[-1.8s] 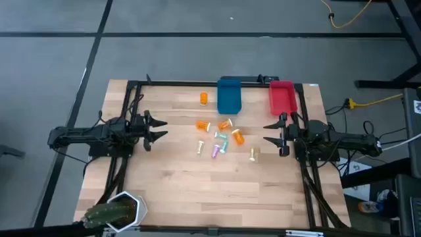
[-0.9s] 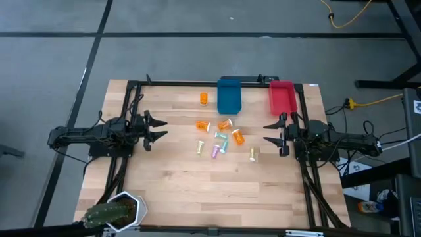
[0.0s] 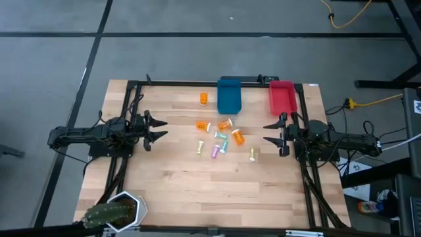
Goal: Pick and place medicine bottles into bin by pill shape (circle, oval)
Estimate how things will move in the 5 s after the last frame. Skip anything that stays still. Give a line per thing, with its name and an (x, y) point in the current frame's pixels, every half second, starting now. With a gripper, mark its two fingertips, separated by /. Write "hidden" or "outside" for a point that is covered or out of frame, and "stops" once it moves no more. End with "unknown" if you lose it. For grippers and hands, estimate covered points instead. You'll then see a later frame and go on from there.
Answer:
robot's left gripper: (167, 124)/(168, 132) (167, 124)/(168, 132) (167, 124)/(168, 132) (167, 124)/(168, 132) (167, 124)/(168, 132) (154, 104)/(155, 112) (167, 108)/(171, 113) (192, 109)/(197, 117) (196, 116)/(200, 123) (206, 115)/(209, 123) (208, 115)/(211, 122)

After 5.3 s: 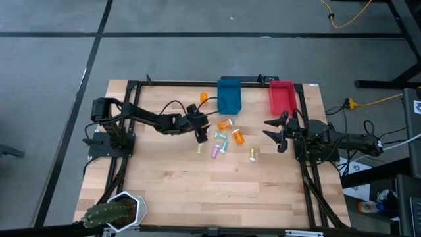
small yellow vial: (201, 147) (201, 147) (201, 147) (201, 147) (201, 147) (201, 147) (200, 146) (207, 138) (220, 121) (226, 93) (232, 99)
robot's left gripper: (207, 117)/(210, 125) (207, 117)/(209, 125) (207, 118)/(209, 127) (197, 135)/(202, 142) (197, 142)/(201, 148) (196, 142)/(201, 148) (195, 143)/(201, 149) (195, 143)/(199, 147) (222, 115)/(223, 117) (224, 95)/(226, 96) (228, 92)/(231, 96)

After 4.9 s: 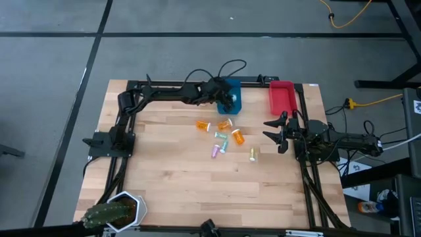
small yellow vial: (232, 99) hidden (229, 107) (229, 107) (229, 107) (229, 107) (229, 107) (230, 107) stops
small purple vial: (216, 151) (216, 151) (216, 151) (216, 151) hidden hidden hidden (226, 89) hidden (224, 90) (224, 90)
robot's left gripper: (228, 92)/(231, 96) (224, 100)/(227, 105) (216, 132)/(220, 137) (211, 144)/(215, 149) (213, 147)/(217, 152) (214, 148)/(217, 151) (227, 114)/(228, 116) (225, 89)/(228, 93) (227, 91)/(231, 96) (211, 108)/(213, 115) (181, 120)/(182, 127)

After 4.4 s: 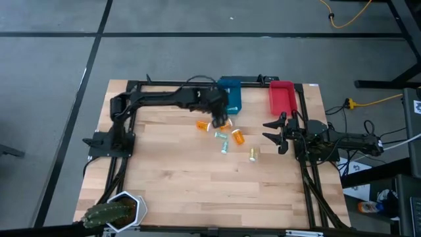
orange pill bottle: hidden hidden hidden (204, 99) (204, 100) (208, 105) (216, 114) (223, 120) (226, 121) stops
robot's left gripper: (219, 105)/(221, 112) (184, 118)/(185, 125) (188, 114)/(191, 120) (191, 88)/(195, 92) (199, 86)/(203, 90) (204, 101)/(207, 105) (212, 114)/(213, 119) (218, 118)/(220, 123) (227, 121)/(229, 127) (237, 119)/(239, 126) (223, 108)/(225, 114)

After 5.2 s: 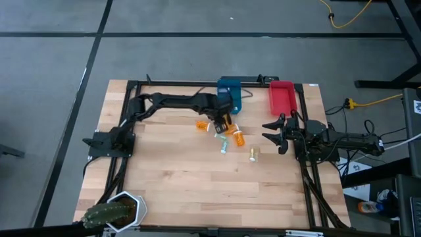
orange pill bottle: (227, 120) (240, 120) (251, 120) (251, 120) (251, 120) stops
orange pill bottle: (203, 126) (203, 126) (203, 126) (203, 126) (203, 126) hidden hidden hidden (238, 120) stops
orange pill bottle: (231, 129) hidden hidden hidden (235, 134) (237, 133) (238, 134) (249, 134) (254, 133) (254, 132) (263, 124)
orange pill bottle: (239, 138) (240, 143) (241, 146) (241, 146) (241, 146) (241, 147) (241, 147) (242, 149) (244, 148) (247, 146) hidden
robot's left gripper: (218, 115)/(220, 121) (235, 118)/(237, 124) (233, 123)/(235, 129) (197, 113)/(199, 120) (202, 119)/(204, 124) (222, 119)/(224, 125) (227, 127)/(229, 133) (243, 120)/(245, 126) (232, 138)/(233, 144) (239, 148)/(241, 154) (246, 131)/(248, 137)

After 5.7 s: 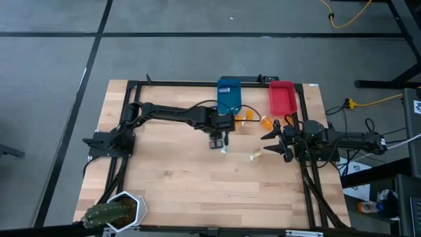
robot's left gripper: (216, 125)/(217, 132) (186, 125)/(187, 132) (178, 129)/(180, 135) (172, 123)/(174, 129) (172, 123)/(173, 130) stops
robot's right gripper: (264, 148)/(261, 139) (261, 145)/(260, 137) (261, 145)/(260, 137) (261, 145)/(260, 137) (261, 143)/(260, 134) (261, 140)/(260, 132) (258, 136)/(258, 129) (246, 140)/(249, 132) (228, 139)/(230, 131) (221, 137)/(224, 130) (221, 140)/(223, 132)

